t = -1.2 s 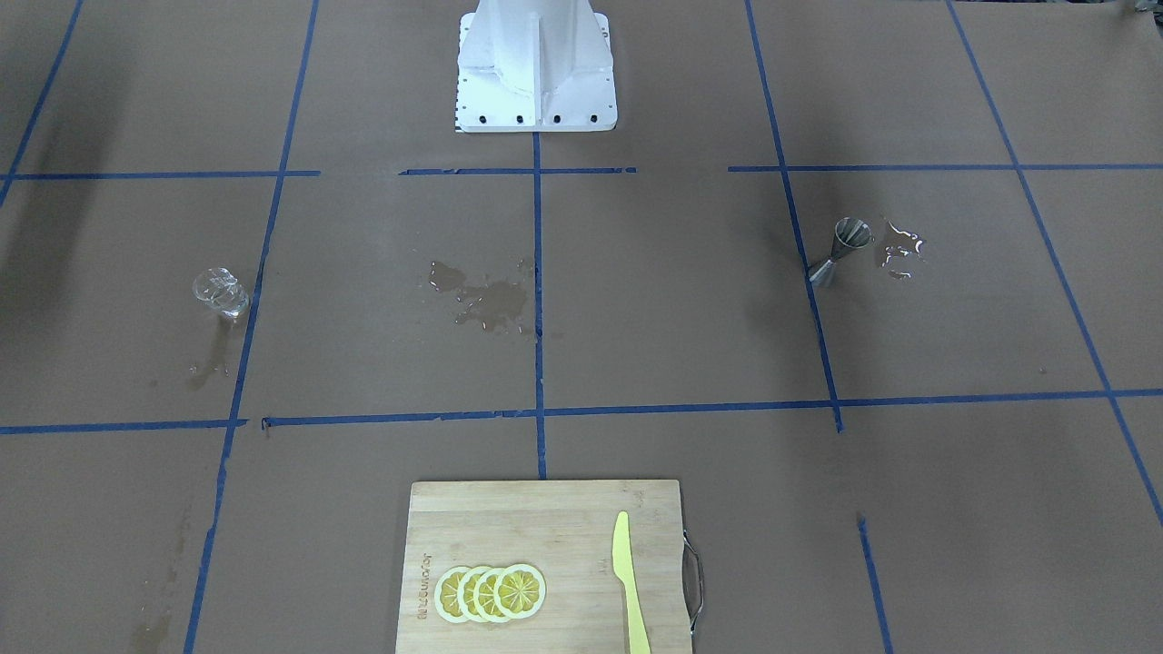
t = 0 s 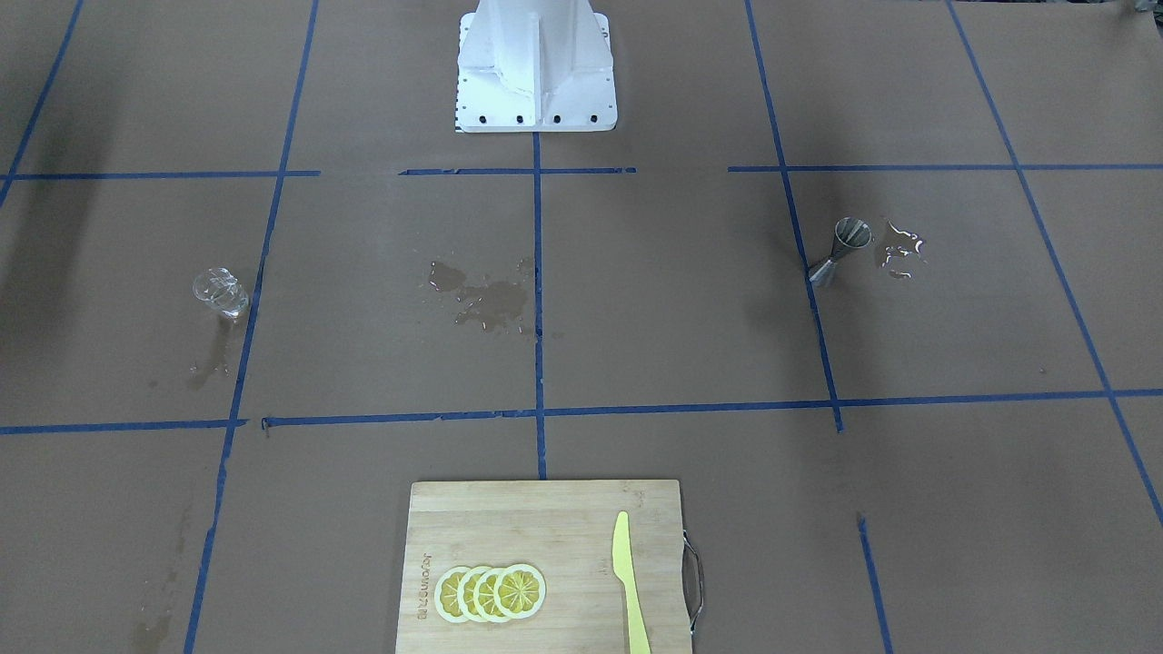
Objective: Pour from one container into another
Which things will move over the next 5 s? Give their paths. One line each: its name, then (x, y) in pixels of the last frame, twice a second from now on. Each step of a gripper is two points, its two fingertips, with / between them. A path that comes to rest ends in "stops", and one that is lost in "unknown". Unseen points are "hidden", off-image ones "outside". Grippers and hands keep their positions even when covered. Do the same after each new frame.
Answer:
robot's left gripper: outside outside outside outside outside/(1113, 237) (1033, 274)/(965, 239) (951, 268)/(885, 246) (928, 243)/(862, 227) (916, 238)/(854, 225) (895, 240)/(834, 228) (887, 247)/(827, 236)

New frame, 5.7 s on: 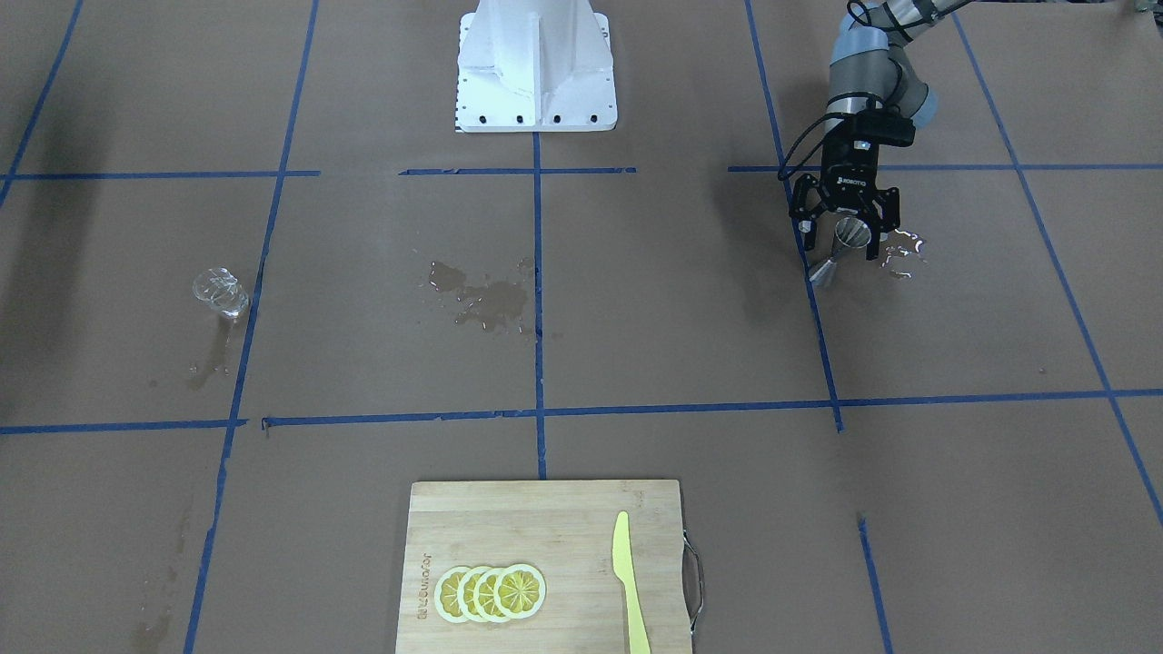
steel double-cone jigger: (840, 251) (840, 251) (840, 251) (840, 251) (840, 251) (840, 250) (840, 249) (842, 227) (845, 202) (847, 186) (848, 183)
robot's left gripper: (870, 261)/(812, 253) (866, 265)/(813, 257) (855, 269)/(823, 264) (855, 269)/(823, 264) (854, 268)/(822, 264) (850, 267)/(819, 262) (841, 266)/(825, 264) (846, 256)/(833, 254) (845, 227)/(832, 221) (842, 202)/(830, 195) (851, 197)/(840, 189)

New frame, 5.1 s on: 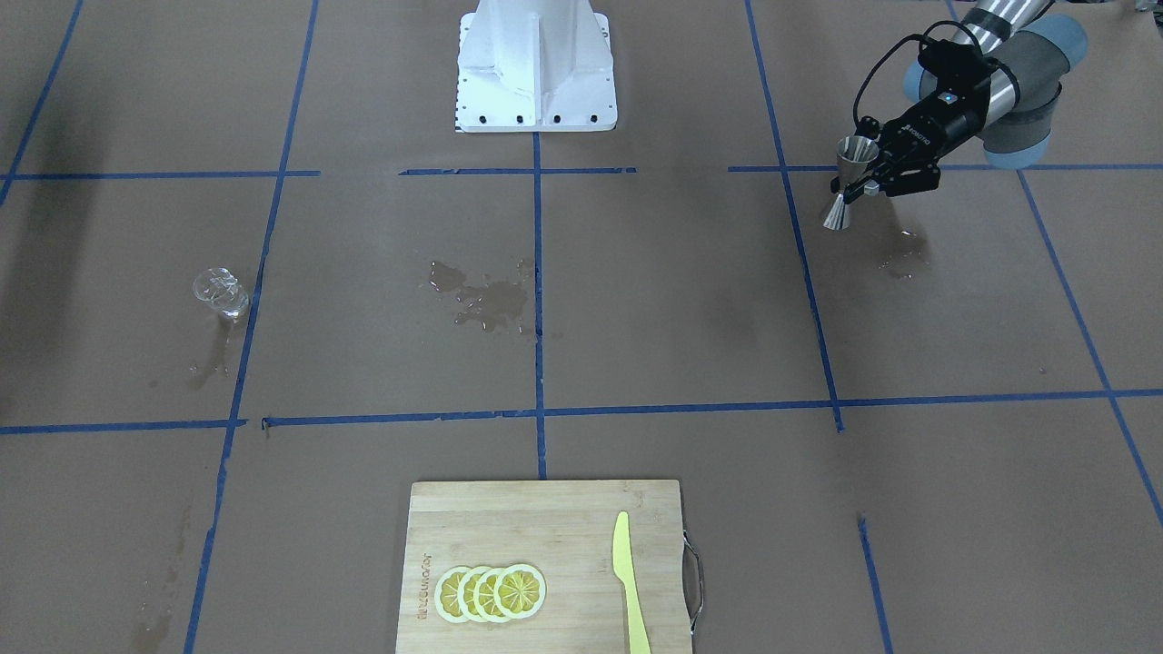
steel double-cone jigger: (849, 182) (755, 213) (662, 244) (584, 259) (521, 258) stops
robot's left gripper: (842, 200)/(832, 191) (758, 239)/(752, 228) (651, 278)/(646, 265) (549, 274)/(546, 261) (509, 280)/(506, 266) stops
robot's right gripper: outside outside outside outside outside outside outside (89, 230)/(20, 226) (185, 256)/(120, 247) (212, 264)/(147, 256) (231, 278)/(165, 271)

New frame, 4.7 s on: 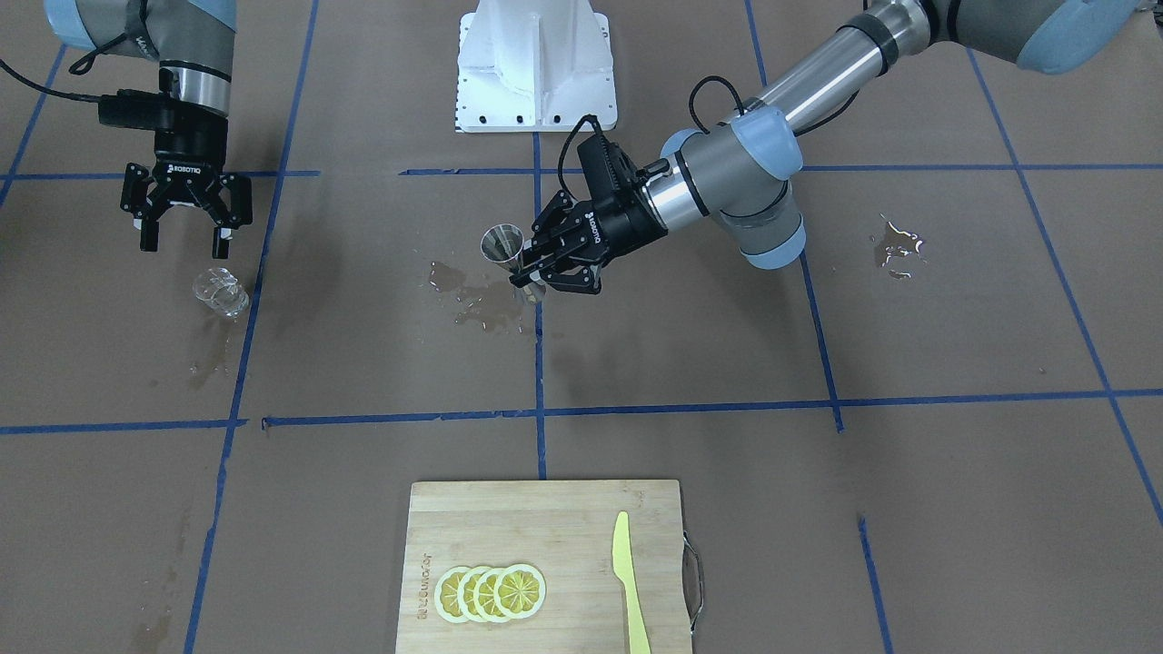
robot's right gripper: (219, 267)/(153, 259) (238, 287)/(172, 279) (245, 299)/(180, 290) (249, 310)/(184, 300) (246, 314)/(182, 304) (244, 315)/(190, 307) (245, 314)/(194, 307) (245, 314)/(195, 307) (237, 316)/(202, 311) (241, 313)/(206, 308) (243, 305)/(203, 300)

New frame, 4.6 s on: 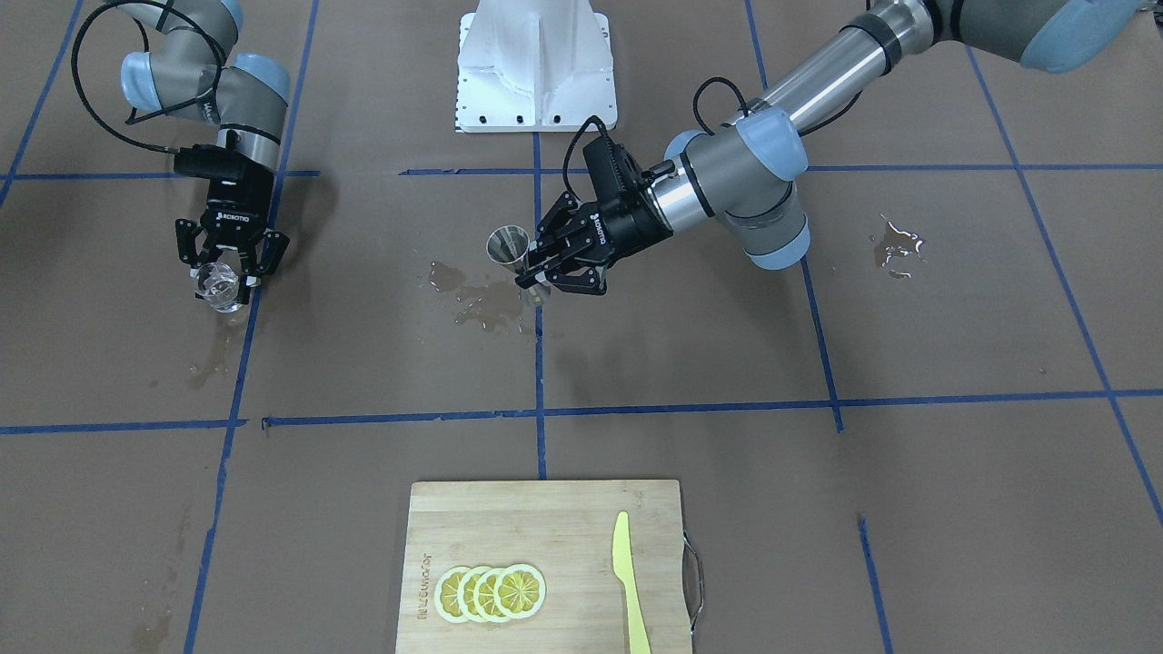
small clear glass cup: (220, 287) (246, 285) (272, 283) (299, 282) (320, 257) (351, 244) (389, 241) (418, 241) (429, 242) (445, 234) (455, 230)
robot's right gripper: (243, 311)/(207, 306) (246, 306)/(206, 301) (294, 309)/(253, 308) (326, 304)/(283, 306) (335, 278)/(287, 279) (387, 270)/(339, 266) (419, 266)/(371, 259) (431, 272)/(386, 263) (440, 272)/(398, 262) (458, 263)/(418, 252) (467, 259)/(430, 246)

